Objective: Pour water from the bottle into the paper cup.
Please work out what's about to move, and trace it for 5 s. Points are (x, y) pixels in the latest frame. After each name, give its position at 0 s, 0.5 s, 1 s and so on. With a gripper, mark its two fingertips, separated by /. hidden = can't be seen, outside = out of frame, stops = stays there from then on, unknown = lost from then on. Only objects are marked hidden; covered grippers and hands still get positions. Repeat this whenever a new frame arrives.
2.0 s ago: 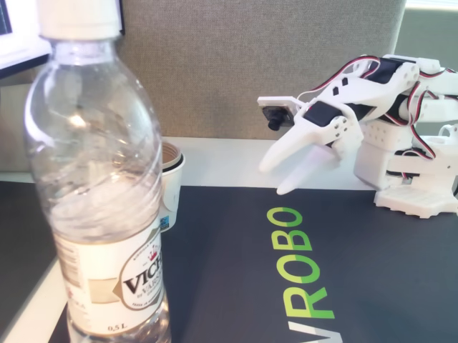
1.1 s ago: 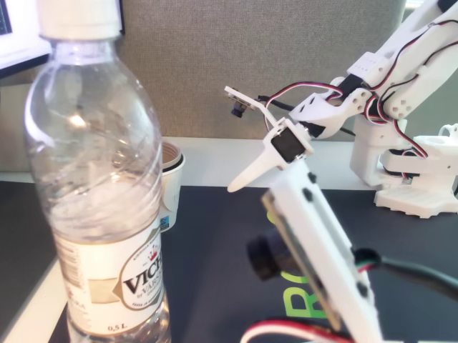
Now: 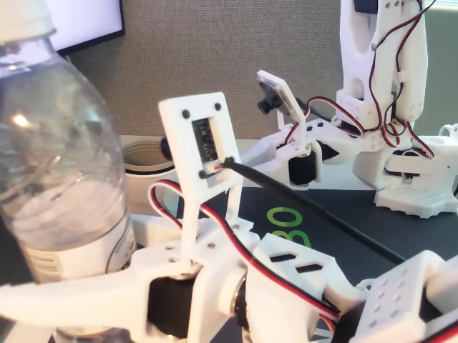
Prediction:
clear plastic water bottle: (63, 187) (43, 130) (23, 73) (11, 35) (13, 26) (14, 18) (20, 21) (47, 37) (73, 53) (87, 67) (82, 78)
white paper cup: (149, 186) (149, 186) (149, 186) (141, 187) (122, 189) (107, 192) (116, 193) (159, 187) (202, 180) (225, 176) (219, 175)
left gripper: (61, 229)/(0, 299) (40, 142)/(0, 192) (20, 56)/(0, 85) (7, 4)/(0, 21) outside outside outside outside outside (72, 22)/(83, 116) (64, 32)/(78, 129)
right gripper: (213, 169)/(220, 187) (202, 171)/(208, 194) (191, 172)/(196, 200) (172, 173)/(175, 205) (142, 171)/(141, 207) (117, 170)/(112, 207) (121, 170)/(115, 201) (155, 162)/(167, 194) (189, 155)/(218, 187) (207, 150)/(245, 182) (203, 149)/(237, 181)

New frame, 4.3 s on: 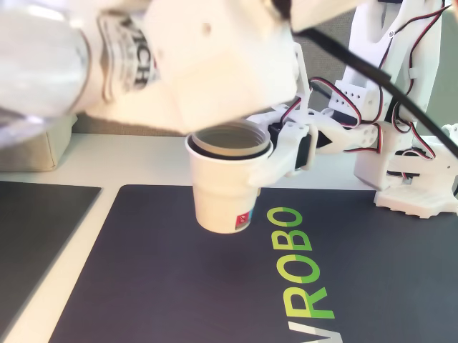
clear plastic water bottle: (89, 63) (84, 74) (79, 84) (75, 93) (74, 93) (73, 93) (72, 94) (72, 94) (72, 94) (83, 89) (91, 88)
white paper cup: (228, 177) (221, 175) (215, 174) (210, 174) (209, 175) (210, 176) (218, 179) (227, 181) (228, 185) (230, 190) (223, 188)
left gripper: (75, 18)/(84, 111) (67, 28)/(80, 124) (60, 38)/(75, 136) (53, 46)/(71, 147) (52, 46)/(70, 148) (52, 47)/(69, 149) (52, 48)/(68, 151) (52, 49)/(67, 154) (52, 49)/(67, 154) (67, 46)/(81, 148) (76, 46)/(89, 147)
right gripper: (209, 150)/(248, 183) (205, 150)/(240, 182) (200, 149)/(232, 180) (197, 149)/(226, 180) (196, 150)/(225, 181) (197, 151)/(226, 182) (203, 152)/(237, 183) (209, 153)/(248, 184) (209, 157)/(250, 189) (210, 162)/(253, 195) (205, 160)/(245, 193)

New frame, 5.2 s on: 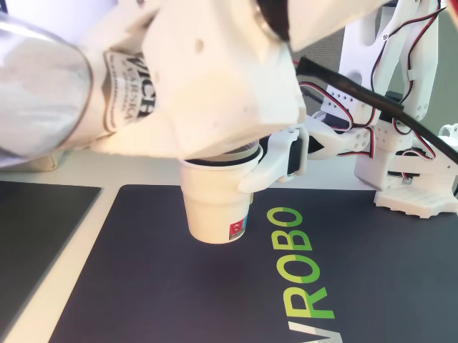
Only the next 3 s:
clear plastic water bottle: (92, 90) (90, 91) (88, 92) (85, 92) (83, 93) stops
left gripper: (77, 47)/(90, 149) (75, 47)/(87, 149) (72, 47)/(85, 149) (69, 47)/(83, 150) (66, 46)/(81, 150) stops

